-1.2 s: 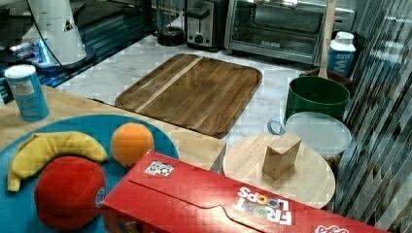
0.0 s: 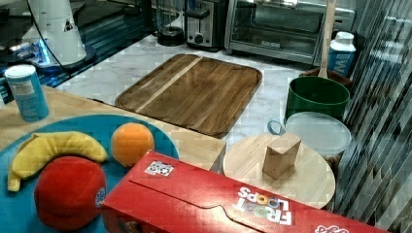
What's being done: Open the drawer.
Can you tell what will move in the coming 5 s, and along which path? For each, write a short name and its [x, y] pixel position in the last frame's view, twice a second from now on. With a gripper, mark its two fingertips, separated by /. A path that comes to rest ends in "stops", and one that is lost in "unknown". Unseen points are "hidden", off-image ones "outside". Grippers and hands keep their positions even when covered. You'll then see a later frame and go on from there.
wooden drawer with black handle: [127, 127] [127, 127] [127, 127] [127, 127] [127, 127] [127, 127] [127, 127] [127, 127] [127, 127] [127, 127] [136, 120]
robot gripper: outside outside [172, 37]/[193, 31] [174, 41]/[197, 35] [176, 45]/[201, 40] [159, 72]/[186, 65] [129, 113]/[159, 105] [130, 115]/[163, 107] [132, 117]/[166, 110] [136, 121]/[170, 114] [151, 114]/[182, 107]

